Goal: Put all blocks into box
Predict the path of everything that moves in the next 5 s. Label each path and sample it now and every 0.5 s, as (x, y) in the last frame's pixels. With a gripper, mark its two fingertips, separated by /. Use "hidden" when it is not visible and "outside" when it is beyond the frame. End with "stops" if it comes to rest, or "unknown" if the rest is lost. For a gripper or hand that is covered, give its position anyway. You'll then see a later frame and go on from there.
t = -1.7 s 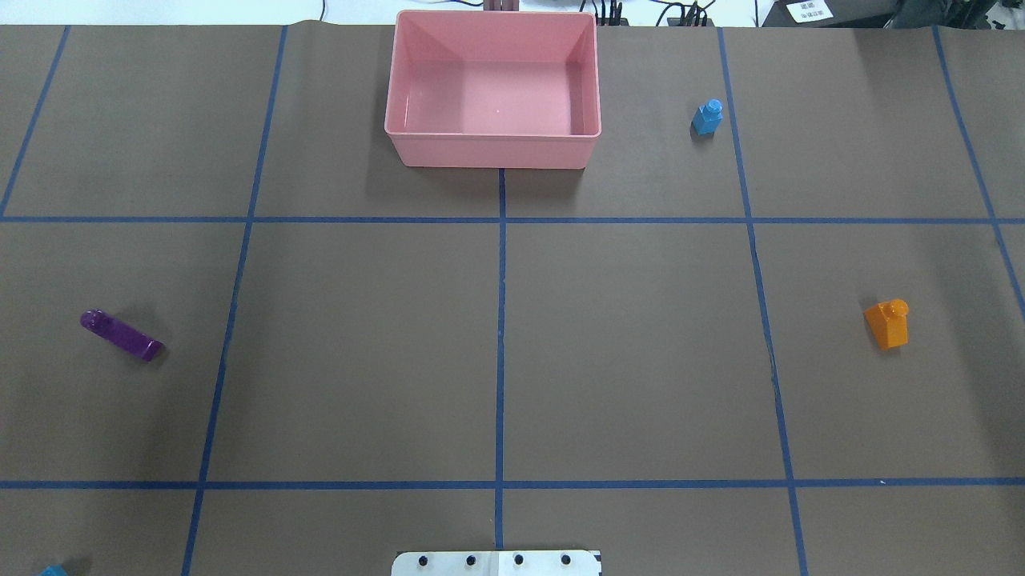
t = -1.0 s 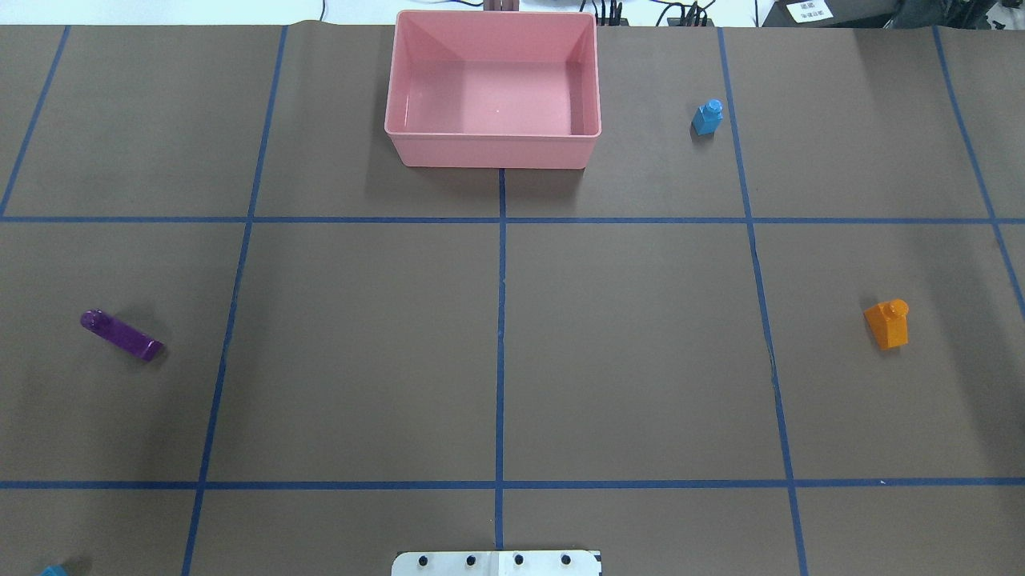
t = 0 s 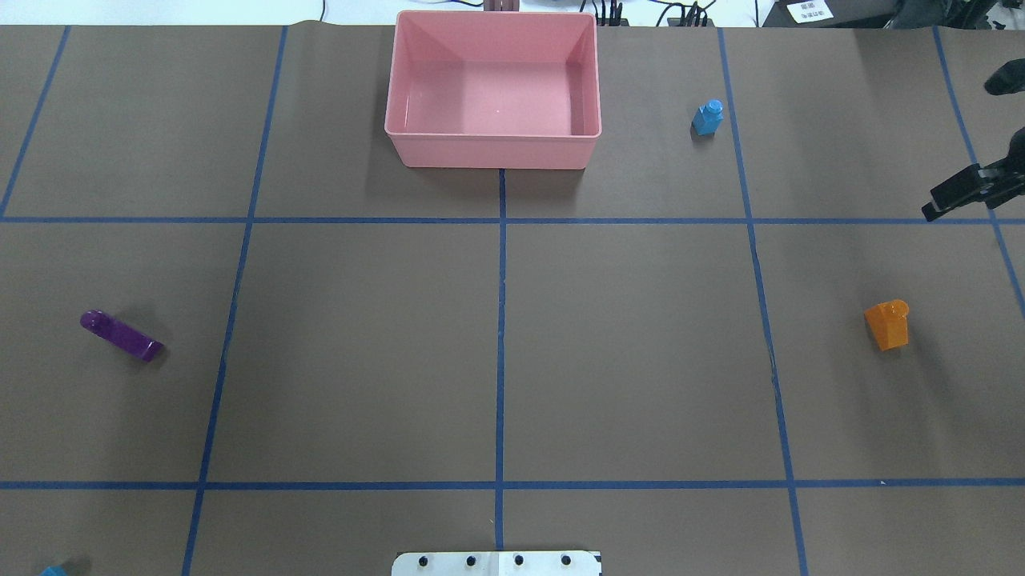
orange block: (887, 323) (887, 323) (887, 323) (887, 323) (884, 323) (889, 302) (896, 253) (873, 184) (835, 116) (794, 55) (758, 18)
robot's left gripper: outside outside outside outside outside outside outside (7, 288)/(66, 246) (54, 329)/(109, 287) (71, 346)/(124, 305) (86, 345)/(129, 313)
robot's right gripper: (928, 216)/(984, 205) (871, 259)/(925, 242) (872, 300)/(925, 284) (865, 321)/(916, 305) (866, 327)/(902, 316) (879, 303)/(898, 297) (887, 253)/(908, 248) (868, 184)/(891, 180) (824, 111)/(849, 111) (780, 46)/(807, 47) (748, 6)/(775, 7)

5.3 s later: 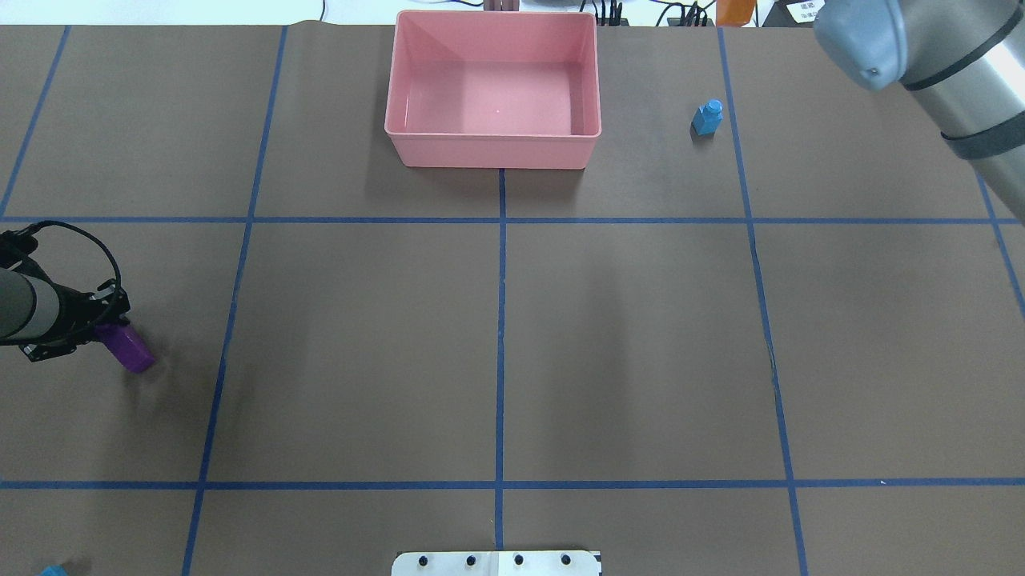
orange block: (735, 3) (630, 2) (557, 30) (529, 97) stops
purple block: (122, 342) (133, 350) (136, 308) (147, 218) (250, 101) (369, 15) (408, 34) (446, 54) (459, 74) (465, 85) (468, 117)
robot's left gripper: (103, 337)/(125, 321) (119, 341)/(139, 327) (109, 312)/(129, 296) (131, 218)/(150, 200) (244, 97)/(261, 77) (345, 13)/outside (390, 10)/outside (428, 55)/(444, 39) (439, 72)/(455, 57) (443, 77)/(460, 62) (437, 75)/(482, 37)
robot's right gripper: outside outside (542, 13)/(564, 13) (522, 47)/(548, 47) (539, 1)/(598, 6) outside (716, 50)/(769, 33) (705, 101)/(755, 85) (693, 119)/(741, 102) (690, 124)/(731, 108) (705, 112)/(723, 106)

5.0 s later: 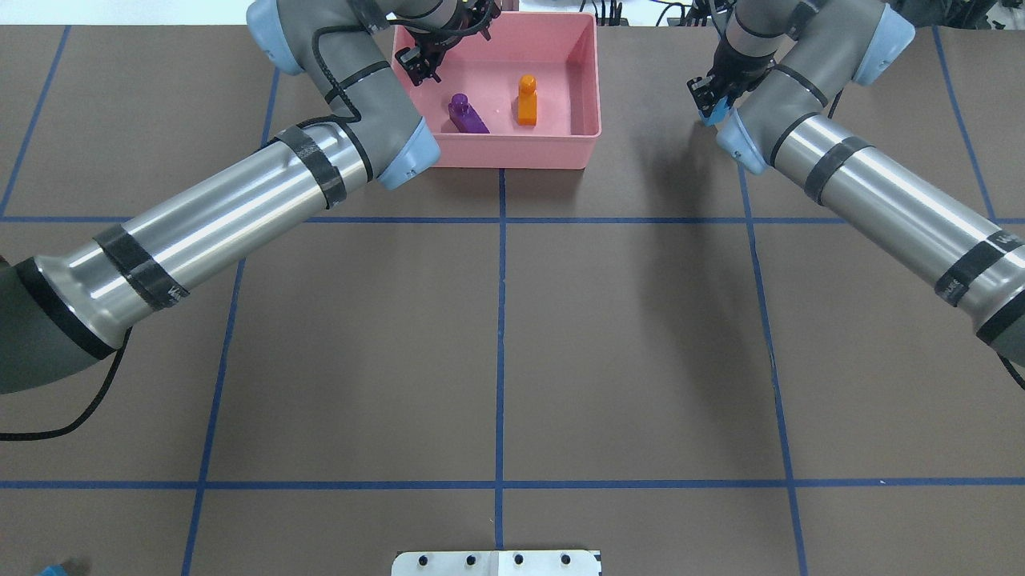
small blue block: (714, 109) (695, 68) (638, 45) (577, 47) (545, 100) (538, 130) stops
robot's left gripper: (437, 75)/(482, 37) (429, 67)/(483, 32) (290, 112)/(359, 99) (142, 199)/(216, 204) (103, 262)/(177, 273) (89, 361)/(161, 380) (36, 435)/(103, 456) (24, 504)/(92, 526) outside/(54, 553) outside outside
robot's right gripper: (705, 112)/(723, 105) (701, 52)/(720, 48) (633, 35)/(654, 33) (562, 49)/(582, 47) (528, 64)/(550, 64) (507, 55)/(565, 61) (572, 87)/(634, 94) (691, 171)/(758, 168) (781, 241)/(853, 235) (857, 301)/(928, 288) (915, 346)/(987, 328)

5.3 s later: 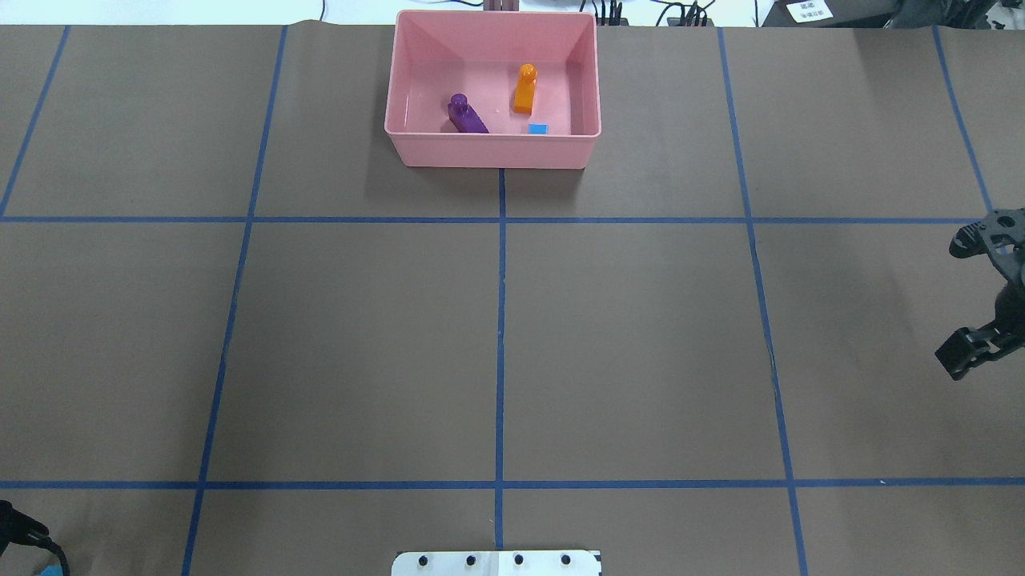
long blue block: (53, 573) (53, 573) (56, 574) (107, 574) (160, 516) (204, 405) (246, 294) (292, 219) (358, 158) (442, 83) (473, 84)
robot's left gripper: outside outside outside outside (157, 529)/(177, 530) (209, 392)/(227, 389) (239, 275)/(256, 268) (290, 207)/(307, 199) (344, 148)/(363, 137) (430, 76)/(447, 59) (471, 72)/(485, 54)
robot's right gripper: (950, 371)/(1021, 350) (998, 401)/outside outside outside outside outside outside outside outside outside outside

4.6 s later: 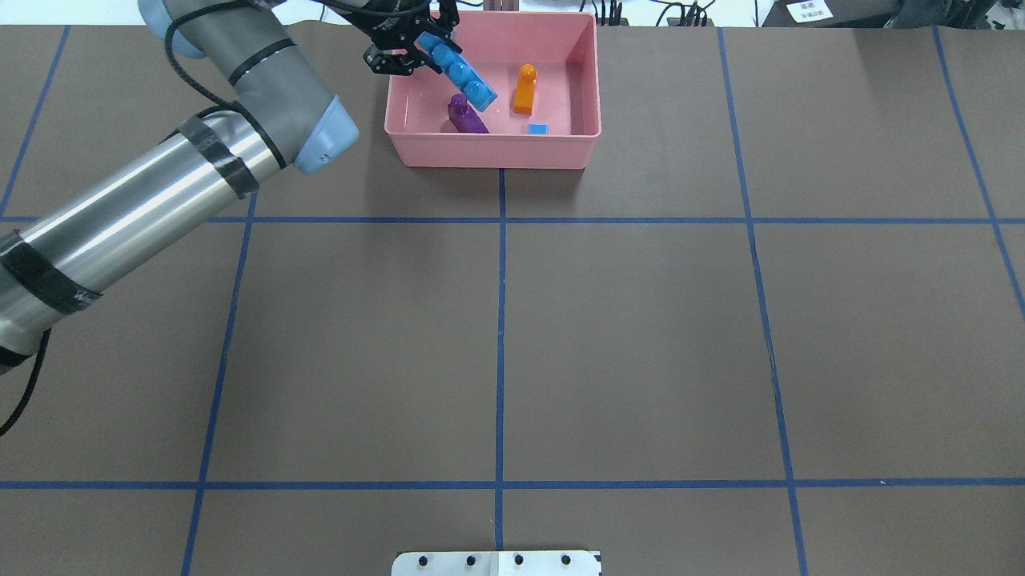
small blue block: (538, 130) (547, 130) (556, 130) (561, 130) (561, 130) (561, 130) hidden hidden hidden (565, 133) (565, 133)
long blue block: (456, 70) (477, 87) (497, 104) (508, 112) stops
green block: hidden hidden hidden hidden (842, 59) (721, 56) (564, 54) (528, 77) (539, 102) (561, 112) (561, 112)
robot's left gripper: (441, 67)/(457, 50) (475, 80)/(488, 61) (478, 101)/(506, 65) (409, 92)/(450, 45) (289, 109)/(337, 70) (188, 146)/(241, 115) (123, 157)/(181, 132) (95, 158)/(155, 136) (59, 145)/(120, 125) outside/(24, 118) outside
robot's right gripper: outside outside outside outside (959, 68)/(988, 57) (685, 49)/(710, 43) (543, 46)/(566, 40) (503, 61)/(529, 55) (485, 49)/(544, 40) (599, 11)/(667, 6) (820, 68)/(887, 51)

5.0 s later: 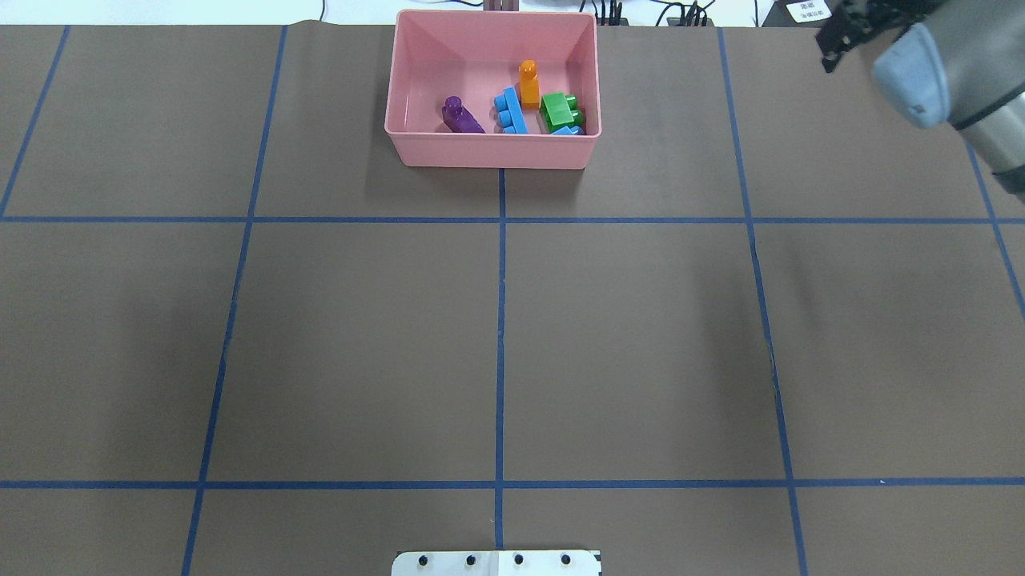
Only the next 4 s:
robot's right gripper: (822, 69)/(888, 52) (998, 141)/outside outside outside outside outside outside outside outside

